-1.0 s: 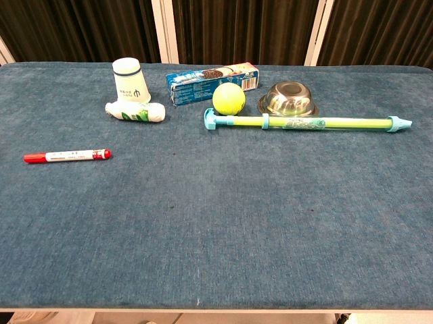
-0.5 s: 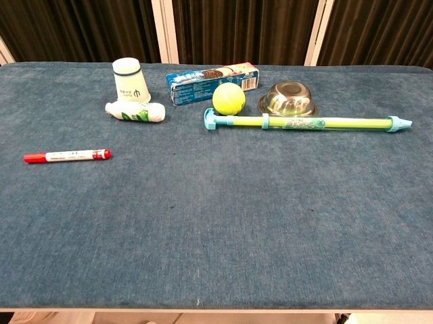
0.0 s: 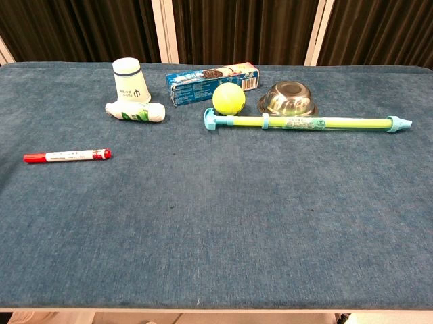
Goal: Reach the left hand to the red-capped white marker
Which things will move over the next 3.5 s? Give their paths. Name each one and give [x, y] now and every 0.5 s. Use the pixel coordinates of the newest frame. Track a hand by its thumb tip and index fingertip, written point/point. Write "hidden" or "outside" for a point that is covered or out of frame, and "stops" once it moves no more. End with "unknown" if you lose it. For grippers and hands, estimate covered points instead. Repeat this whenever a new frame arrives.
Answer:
red-capped white marker: [67, 156] [67, 156] [67, 156] [67, 156] [67, 156] [66, 157] [59, 114] [48, 42]
left robot hand: outside [27, 148]/[47, 113] [63, 155]/[78, 133] [78, 163]/[89, 142] [74, 163]/[84, 147] [73, 161]/[80, 151] [62, 115]/[68, 107] [44, 39]/[50, 31]

